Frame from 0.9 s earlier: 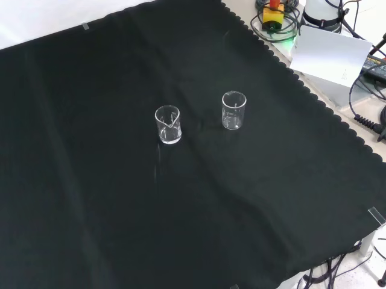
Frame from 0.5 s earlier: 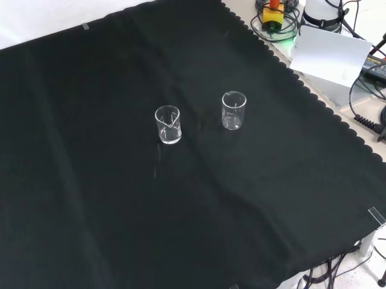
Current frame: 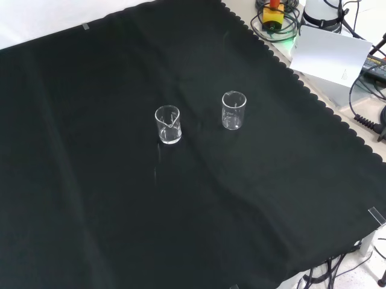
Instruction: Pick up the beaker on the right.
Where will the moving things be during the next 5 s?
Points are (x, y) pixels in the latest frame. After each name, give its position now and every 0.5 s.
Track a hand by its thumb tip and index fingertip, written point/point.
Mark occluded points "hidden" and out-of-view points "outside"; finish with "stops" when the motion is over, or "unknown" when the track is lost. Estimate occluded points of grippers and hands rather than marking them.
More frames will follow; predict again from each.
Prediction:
five-fingered robot hand: outside outside outside (195, 50)/(153, 52) (188, 63)/(145, 65) (181, 75)/(137, 78) (179, 86)/(135, 90) (180, 95)/(136, 100) (182, 102)/(138, 108) (184, 108)/(139, 117) (186, 112)/(143, 123)

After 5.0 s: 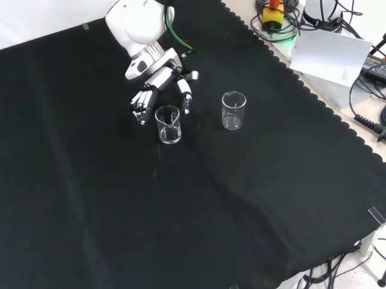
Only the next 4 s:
clear glass beaker: (169, 125) (169, 125) (169, 125) (169, 125) (170, 125) (169, 125) (171, 122) (169, 106) (167, 86)
five-fingered robot hand: (186, 112)/(143, 123) (187, 115)/(145, 126) (187, 118)/(145, 129) (187, 122)/(147, 131) (186, 124)/(150, 134) (186, 125)/(151, 136) (189, 122)/(156, 132) (188, 107)/(154, 114) (187, 90)/(151, 93)

